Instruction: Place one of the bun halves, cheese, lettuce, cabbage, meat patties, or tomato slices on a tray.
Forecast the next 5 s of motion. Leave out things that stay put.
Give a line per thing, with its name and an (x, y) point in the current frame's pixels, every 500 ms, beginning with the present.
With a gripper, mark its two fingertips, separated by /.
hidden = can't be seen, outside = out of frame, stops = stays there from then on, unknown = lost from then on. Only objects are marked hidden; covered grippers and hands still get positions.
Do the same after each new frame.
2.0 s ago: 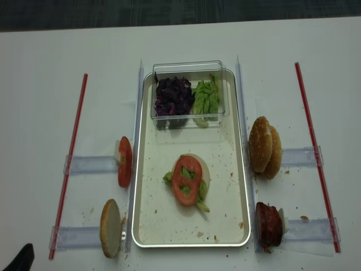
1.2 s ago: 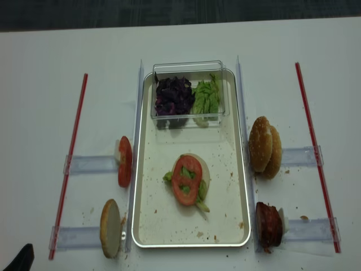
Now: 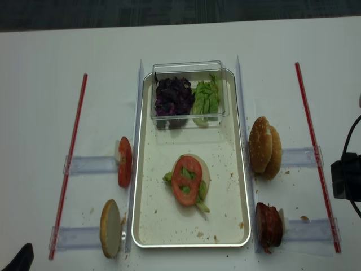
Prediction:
right gripper: (337, 198)/(358, 201) (328, 196)/(347, 195) (308, 213)/(328, 213) (288, 231)/(309, 230) (268, 258)/(290, 258) (262, 270)/(284, 270) (249, 252)/(272, 250) (240, 233)/(267, 228) (242, 228)/(270, 222) (242, 225)/(269, 219) (242, 221)/(269, 216)

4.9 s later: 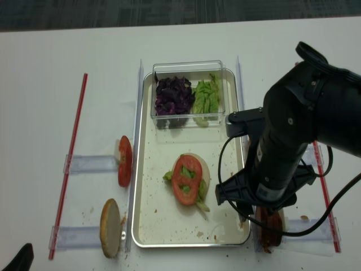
right gripper: (242, 222)/(269, 217) (244, 217)/(270, 212) (246, 217)/(271, 212) (248, 225)/(270, 221) (249, 233)/(270, 229) (247, 230)/(268, 227) (245, 231)/(265, 228) (249, 231)/(264, 228) (257, 227)/(263, 226) (258, 226)/(264, 225) (259, 224)/(265, 224)

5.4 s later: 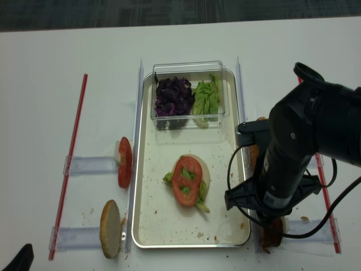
round meat patty slice: (262, 225) (262, 223) (260, 218) (259, 213) (253, 210) (228, 207) (203, 201) (189, 196) (177, 180) (175, 173) (177, 177)
right gripper: (260, 224)/(265, 223) (260, 221)/(265, 220) (260, 215)/(265, 214) (259, 208)/(265, 208) (253, 207)/(258, 207) (228, 208)/(233, 208) (203, 204)/(208, 205) (189, 199)/(193, 201) (178, 184)/(181, 187) (177, 175)/(180, 178) (180, 177)/(183, 181)

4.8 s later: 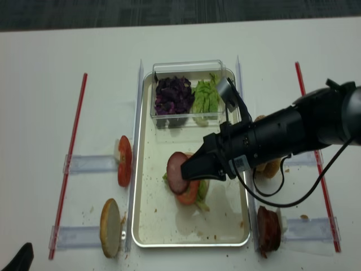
round meat patty slice: (178, 173) (178, 180) (181, 178) (188, 167) (189, 168) (180, 179) (183, 177) (185, 177) stops
right gripper: (182, 174)/(184, 177) (181, 179)/(183, 183) (184, 177)/(187, 181) (191, 166)/(193, 170) (191, 167)/(194, 171) (184, 178)/(186, 182) (186, 176)/(188, 180) (187, 176)/(190, 180) (187, 175)/(191, 180) (181, 165)/(193, 176) (179, 163)/(194, 175)

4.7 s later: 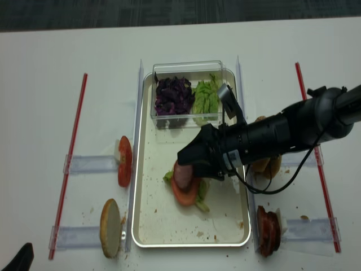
right gripper: (178, 159)/(192, 172) (180, 166)/(196, 178) (188, 159)/(201, 172) (191, 149)/(203, 163) (192, 143)/(206, 155) (207, 140)/(223, 145) (237, 134)/(253, 130) (267, 136)/(289, 129) (292, 135)/(320, 127) (320, 126)/(349, 123) (334, 125)/(358, 122)

